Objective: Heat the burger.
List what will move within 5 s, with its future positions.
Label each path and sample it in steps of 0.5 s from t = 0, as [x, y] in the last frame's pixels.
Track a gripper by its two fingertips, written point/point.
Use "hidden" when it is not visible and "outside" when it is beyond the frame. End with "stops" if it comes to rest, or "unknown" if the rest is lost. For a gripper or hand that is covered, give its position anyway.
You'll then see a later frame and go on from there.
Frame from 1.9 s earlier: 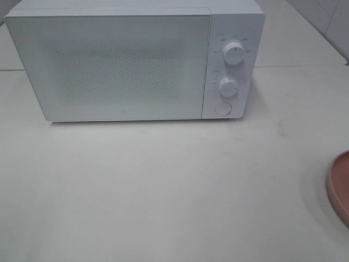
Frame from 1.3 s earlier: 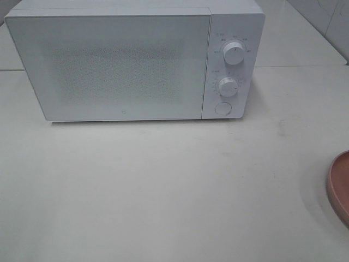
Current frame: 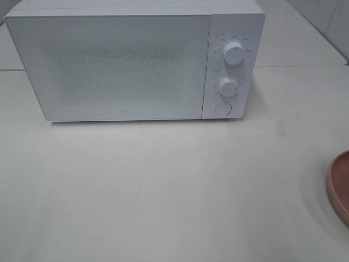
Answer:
black robot gripper: outside [348, 63]/[348, 63] [315, 74]/[317, 74] [281, 86]/[285, 86] [251, 94]/[256, 94] [231, 104]/[235, 104] [230, 103]/[234, 103] [237, 100]/[240, 102] [246, 113]/[247, 117] [238, 128]/[239, 133] [229, 117]/[230, 121]

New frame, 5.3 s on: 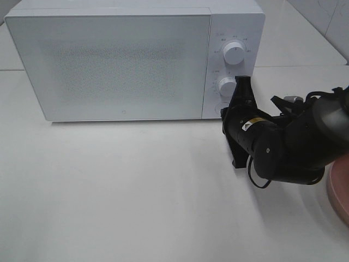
white microwave door: [117, 68] [117, 68] [117, 68] [117, 68] [111, 84] [89, 105] [74, 118] stops
black robot gripper: [224, 110]/[225, 114] [223, 109]/[224, 113] [223, 108]/[223, 112] [222, 107]/[222, 111] [221, 106]/[222, 110] [221, 106]/[222, 110] [222, 107]/[222, 111] [219, 115]/[220, 118] [221, 134]/[224, 137] [244, 161]/[249, 163] [279, 190]/[291, 188]

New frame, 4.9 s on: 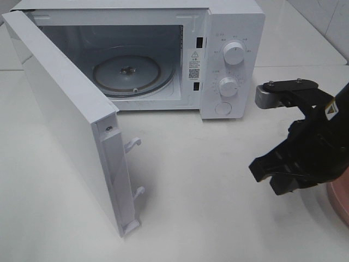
pink plate: [348, 191] [348, 191] [348, 191] [348, 191] [348, 191] [348, 190] [348, 190] hidden hidden hidden [346, 150]
black robot gripper: [275, 189]/[287, 188] [292, 196]/[308, 191] [310, 204]/[329, 195] [312, 210]/[337, 198] [310, 216]/[341, 201] [323, 213]/[342, 203] [337, 210]/[344, 205] [347, 207]/[348, 203] [348, 196]/[348, 192] [348, 188]/[348, 182] [341, 182]/[343, 176]

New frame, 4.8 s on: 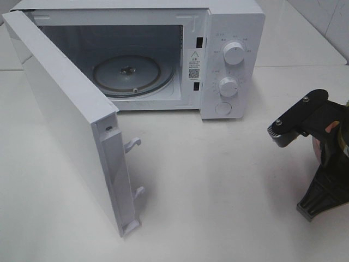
pink plate: [348, 153] [337, 146] [306, 143] [279, 137] [258, 129] [239, 127] [223, 129] [210, 126] [196, 118] [177, 111] [155, 103]
burger: hidden [341, 119] [300, 121] [266, 117] [239, 110] [218, 109] [202, 113] [192, 110] [179, 103] [161, 98] [140, 92]
black robot gripper: [348, 185]/[348, 179] [330, 180]/[333, 173] [310, 177]/[312, 169] [293, 171]/[295, 164] [282, 162]/[284, 155] [273, 157]/[276, 150] [266, 153]/[269, 146] [257, 145]/[260, 138] [240, 136]/[242, 129] [214, 129]/[216, 122] [187, 119]/[189, 113]

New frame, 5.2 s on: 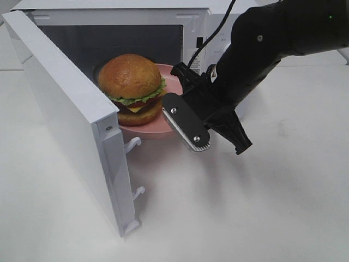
pink plate: [146, 100] [131, 87] [128, 77] [130, 73] [133, 71] [135, 69] stops
burger: [131, 90] [117, 75] [114, 62] [117, 57] [118, 56] [120, 55] stops
black robot gripper: [177, 115]/[179, 109] [156, 100]/[158, 95] [148, 91]/[150, 85] [146, 88]/[148, 83] [147, 87]/[148, 81] [147, 86]/[148, 80] [148, 87]/[149, 78] [151, 98]/[152, 76] [159, 110]/[161, 76] [179, 123]/[181, 81] [199, 133]/[206, 91]

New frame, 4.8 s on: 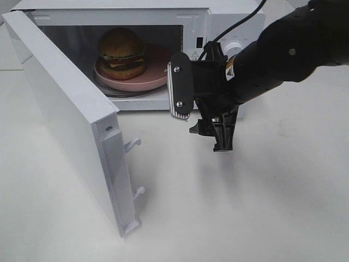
black robot gripper: [192, 130]/[195, 86] [216, 140]/[226, 103] [269, 157]/[275, 140] [323, 165]/[330, 152] outside outside outside outside outside outside outside

